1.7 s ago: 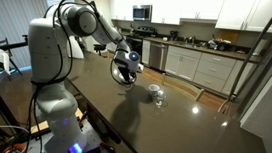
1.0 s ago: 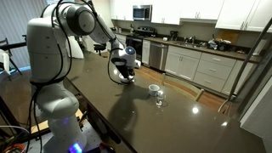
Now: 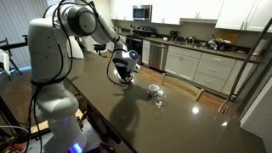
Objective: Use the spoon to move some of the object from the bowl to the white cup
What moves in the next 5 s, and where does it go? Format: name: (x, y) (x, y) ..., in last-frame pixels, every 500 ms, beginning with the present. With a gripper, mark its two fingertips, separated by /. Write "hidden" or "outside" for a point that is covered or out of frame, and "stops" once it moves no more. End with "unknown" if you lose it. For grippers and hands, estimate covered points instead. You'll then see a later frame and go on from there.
metal spoon: (128, 77) (128, 78) (128, 78) (129, 78) (132, 76) (135, 77) (139, 79) (143, 82) (147, 83) (150, 85) (152, 87)
gripper: (126, 76)/(125, 76) (126, 75)/(126, 75) (126, 75)/(126, 74) (127, 74)/(127, 73) (131, 71)/(131, 70) (134, 71)/(134, 71) (138, 75)/(138, 75) (142, 78)/(142, 77) (146, 79)/(145, 78) (149, 80)/(149, 79) (151, 82)/(150, 82)

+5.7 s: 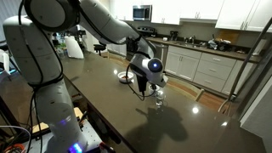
metal spoon: (153, 88) (155, 88) (157, 88) (157, 88) (156, 88) (155, 86) (153, 82) (153, 81) (153, 81) (151, 79) (147, 75)
gripper: (152, 84)/(152, 84) (154, 83)/(154, 83) (157, 84)/(157, 83) (157, 84)/(157, 84) (155, 86)/(155, 85) (154, 84)/(153, 83) (152, 79)/(152, 79) (152, 79)/(152, 79) (152, 80)/(152, 79) (151, 79)/(151, 79) (150, 75)/(150, 75)

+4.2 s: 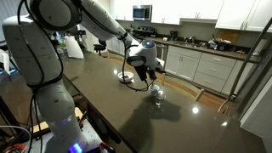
metal spoon: (153, 81) (149, 77) (145, 73) (142, 70) (137, 71) (132, 73) (130, 76) (129, 80) (130, 81) (133, 82) (135, 79)
gripper: (152, 80)/(152, 79) (151, 78)/(151, 78) (149, 73)/(149, 73) (141, 68)/(141, 67) (133, 67)/(133, 67) (129, 69)/(129, 69) (127, 73)/(127, 73) (126, 77)/(126, 77) (127, 78)/(126, 78) (130, 80)/(128, 76) (136, 81)/(132, 73)

